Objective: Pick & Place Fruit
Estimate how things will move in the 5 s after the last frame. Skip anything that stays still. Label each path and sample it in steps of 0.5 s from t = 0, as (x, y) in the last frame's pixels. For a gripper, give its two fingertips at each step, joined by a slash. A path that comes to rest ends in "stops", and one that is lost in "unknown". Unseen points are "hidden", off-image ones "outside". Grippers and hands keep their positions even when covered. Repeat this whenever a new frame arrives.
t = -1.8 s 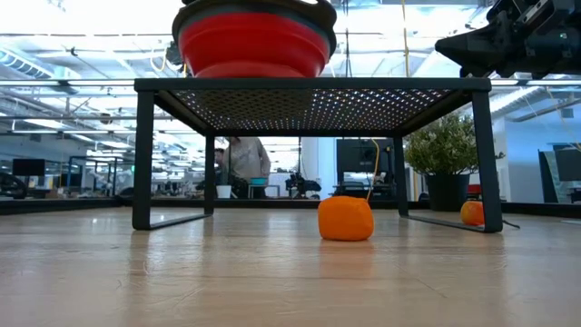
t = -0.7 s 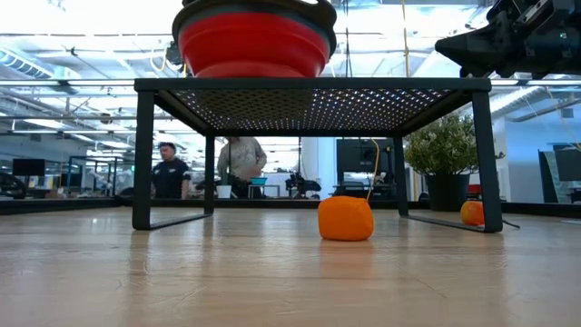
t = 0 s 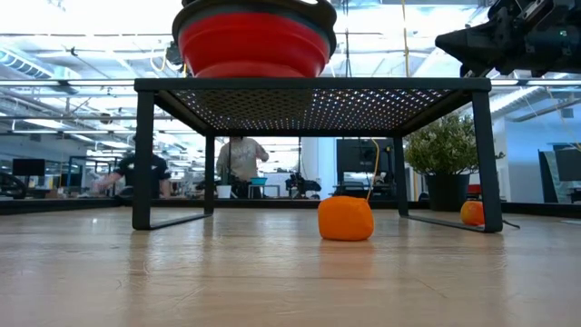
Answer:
robot's left gripper: (238, 67)/(251, 54) (230, 55)/(245, 37) (222, 18)/outside (218, 13)/outside (221, 2)/(221, 1) outside outside outside (168, 3)/(168, 2) (158, 25)/(158, 25) (146, 49)/(146, 49)

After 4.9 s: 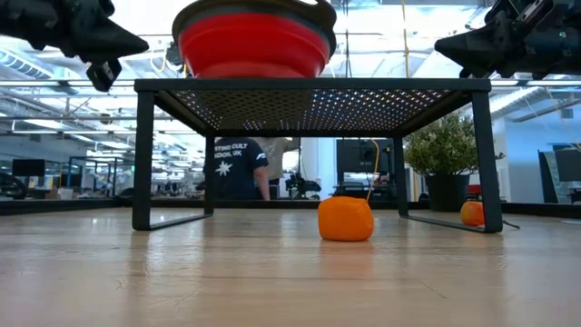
robot's left gripper: (148, 45)/(148, 45) (140, 64)/(140, 64) (134, 79)/(134, 79) (133, 83)/(133, 82) (134, 84)/(133, 83) (134, 85)/(133, 84) (134, 86)/(133, 85) (133, 90)/(132, 88) (131, 97)/(131, 96) stops
robot's right gripper: (435, 40)/(435, 40) (433, 31)/(433, 31) (441, 24)/(441, 24) (463, 32)/(463, 32) (530, 43)/(530, 43) outside outside outside outside outside outside

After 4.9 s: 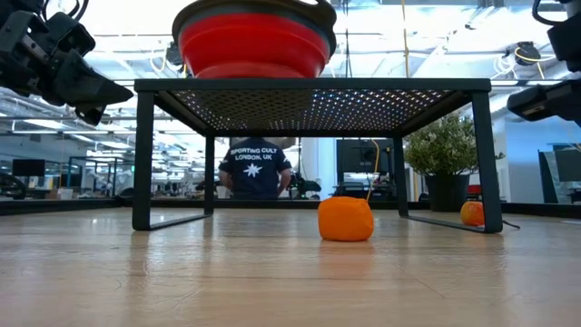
red-orange fruit: hidden hidden hidden hidden hidden hidden hidden hidden hidden (579, 200) (567, 133)
robot's right gripper: outside outside outside outside outside outside outside outside outside outside (556, 137)/(572, 151)

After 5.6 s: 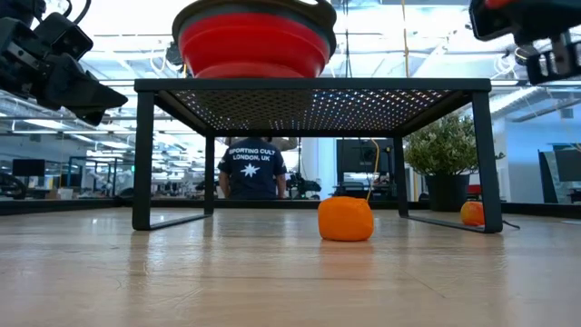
robot's right gripper: outside outside outside outside outside outside outside outside outside outside/(282, 10) outside/(284, 5)

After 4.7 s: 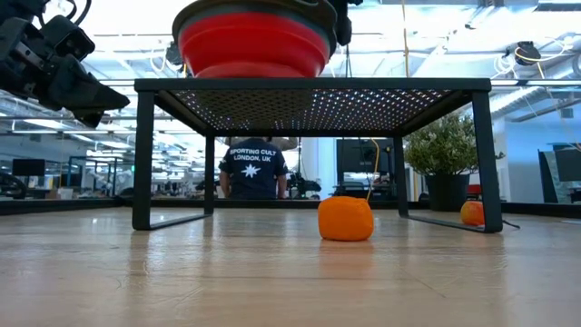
robot's left gripper: (128, 102)/(127, 101) (128, 102)/(127, 102) (132, 86)/(132, 85) outside outside outside outside outside outside outside outside
robot's right gripper: outside/(284, 11) outside/(287, 14) outside/(285, 8) outside outside outside outside stops

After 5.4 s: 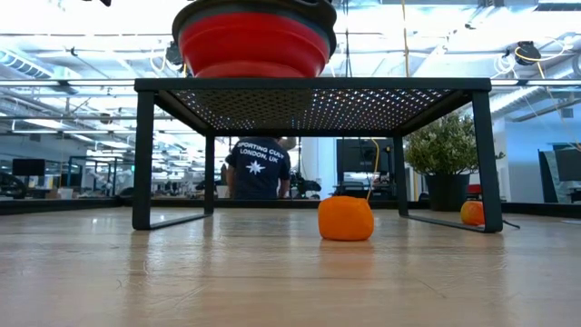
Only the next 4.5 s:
robot's left gripper: outside outside outside outside outside outside outside outside (239, 10)/(239, 10) (233, 17)/(233, 17)
robot's right gripper: outside outside outside outside outside outside outside outside (454, 17)/(454, 17) (454, 17)/(454, 17)

